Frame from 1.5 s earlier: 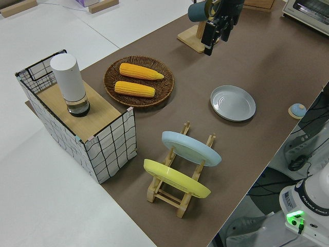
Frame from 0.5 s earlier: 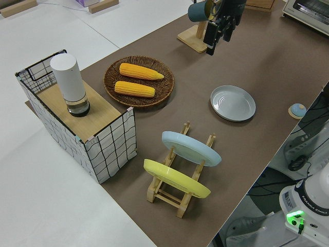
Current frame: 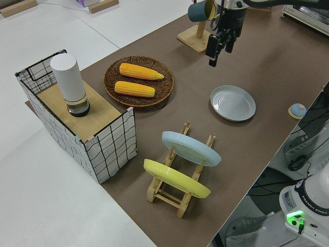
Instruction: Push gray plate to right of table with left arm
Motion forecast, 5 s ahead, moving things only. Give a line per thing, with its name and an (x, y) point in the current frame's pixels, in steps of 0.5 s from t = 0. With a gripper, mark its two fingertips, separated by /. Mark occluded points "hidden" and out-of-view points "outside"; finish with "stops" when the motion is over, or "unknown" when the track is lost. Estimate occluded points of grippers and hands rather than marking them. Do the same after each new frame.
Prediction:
gray plate: (233, 103) (233, 103) (233, 103) (233, 103) (233, 103) (233, 103) (233, 103) (235, 99) (238, 94) (240, 88) (252, 80)
robot's left gripper: (227, 53)/(212, 66) (229, 71)/(215, 84) (229, 80)/(216, 92) (226, 91)/(214, 104) (225, 104)/(213, 116) (224, 110)/(212, 122) (220, 113)/(213, 120) (218, 114)/(217, 114) (220, 111)/(220, 111) (229, 101)/(228, 102) (243, 90)/(243, 91)

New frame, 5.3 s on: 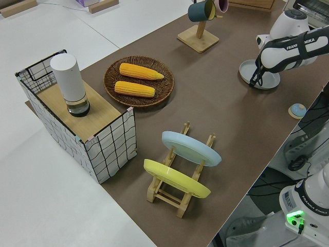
gray plate: (260, 74) (268, 67) (277, 59) (281, 52) stops
robot's left gripper: (251, 86)/(251, 86) (260, 78)/(260, 78) (270, 70)/(270, 70) (275, 63)/(274, 63) (276, 61)/(275, 63) (277, 55)/(273, 65) (276, 52)/(271, 64) (271, 45)/(265, 55) (260, 39)/(252, 51) (245, 42)/(235, 53) (233, 48)/(220, 58)

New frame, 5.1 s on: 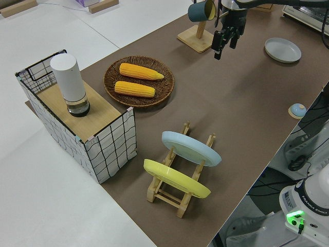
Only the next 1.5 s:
robot's left gripper: (230, 49)/(216, 59) (226, 43)/(209, 54) (225, 38)/(207, 50) (223, 39)/(206, 51)

